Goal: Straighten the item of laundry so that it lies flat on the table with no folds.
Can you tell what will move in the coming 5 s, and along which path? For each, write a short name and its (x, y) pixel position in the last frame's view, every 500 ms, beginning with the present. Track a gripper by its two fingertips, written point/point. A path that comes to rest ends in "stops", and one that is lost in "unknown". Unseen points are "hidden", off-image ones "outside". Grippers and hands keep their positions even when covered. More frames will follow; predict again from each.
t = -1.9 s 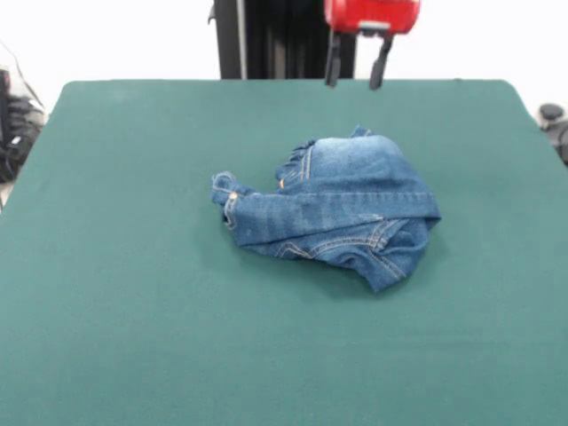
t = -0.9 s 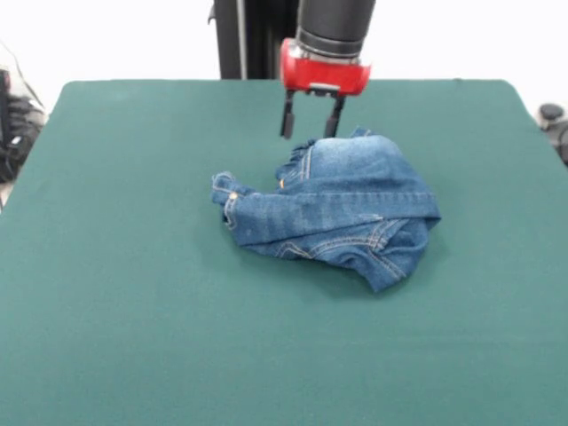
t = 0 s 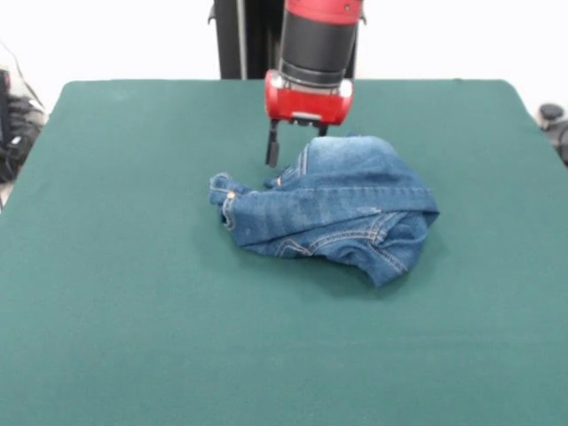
blue jeans: (339, 209) (338, 209) (339, 209) (341, 209) (343, 210) (350, 208) (378, 173) (413, 136) (448, 94) (466, 80) (431, 122)
red two-finger gripper: (271, 166)/(317, 169) (267, 186)/(313, 189) (272, 186)/(312, 189) (297, 181)/(311, 182) (303, 173)/(316, 175) (330, 136)/(348, 138) (381, 82)/(400, 85) (415, 41)/(437, 44) outside outside (409, 37)/(430, 41)

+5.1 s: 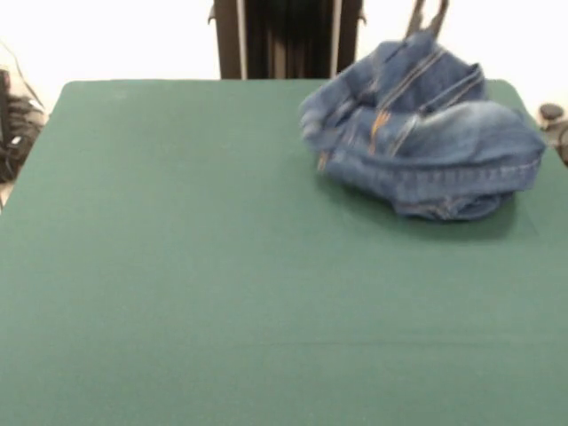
blue jeans: (422, 133) (394, 154) (390, 154) (380, 161) (362, 162) (354, 163) (359, 167) stops
red two-finger gripper: (409, 37)/(430, 41) (348, 62)/(367, 66) (343, 61)/(362, 66) (311, 74)/(330, 77) (275, 71)/(295, 75) (261, 64)/(293, 72) (286, 63)/(336, 79) (355, 78)/(408, 93) (372, 108)/(424, 122) (303, 117)/(351, 134) (237, 117)/(281, 133)

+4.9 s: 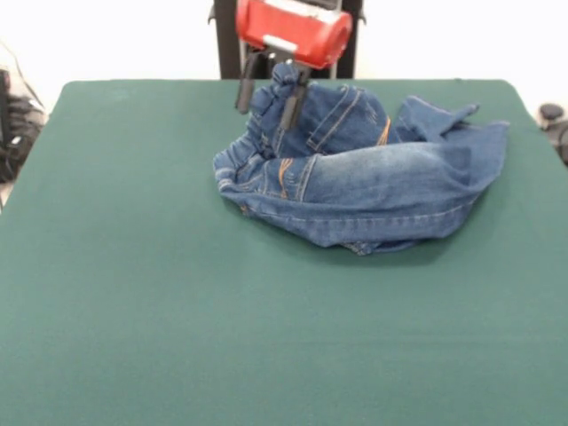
blue jeans: (359, 167) (359, 167) (360, 166) (374, 165) (381, 166) (382, 168) (385, 169) (385, 169) (389, 170) (401, 167) (421, 158)
red two-finger gripper: (241, 113)/(286, 130) (221, 132)/(260, 149) (234, 154)/(270, 168) (253, 157)/(286, 169) (266, 150)/(299, 162) (280, 147)/(317, 158) (289, 154)/(328, 163) (289, 154)/(324, 164) (298, 151)/(318, 158) (335, 128)/(348, 133) (397, 86)/(413, 93)

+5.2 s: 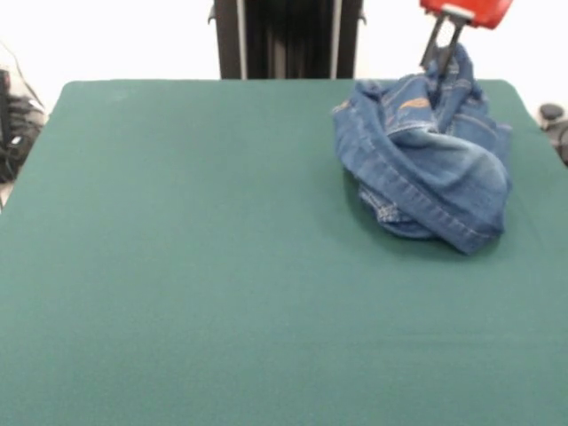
blue jeans: (430, 154) (437, 136) (438, 131) (434, 135) (433, 155) (445, 164) (463, 161) (434, 135) (402, 105) (362, 95) (227, 108)
red two-finger gripper: (422, 68)/(440, 76) (441, 28)/(458, 36) (450, 11)/(468, 19) (453, 9)/(472, 19) (442, 28)/(463, 37) (467, 44)/(493, 52) (499, 45)/(527, 54) (479, 31)/(507, 41) outside outside outside

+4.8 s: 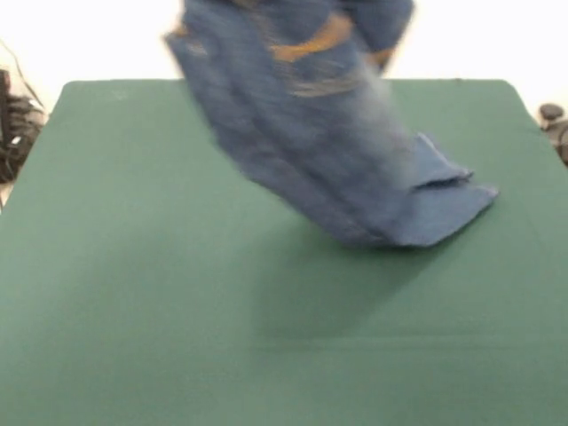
blue jeans: (311, 93) (144, 123) (95, 127) (71, 127) (48, 126) (33, 128) (40, 155) (42, 169) (35, 169) (22, 165) (15, 161)

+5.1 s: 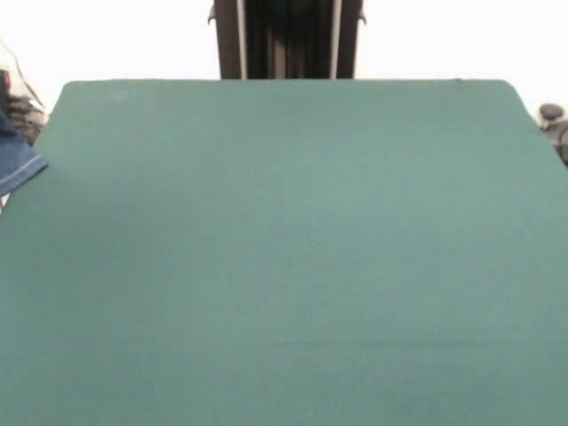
blue jeans: (12, 160) (12, 157) (11, 156) (8, 155) hidden hidden hidden hidden (5, 172) (11, 122) (18, 80)

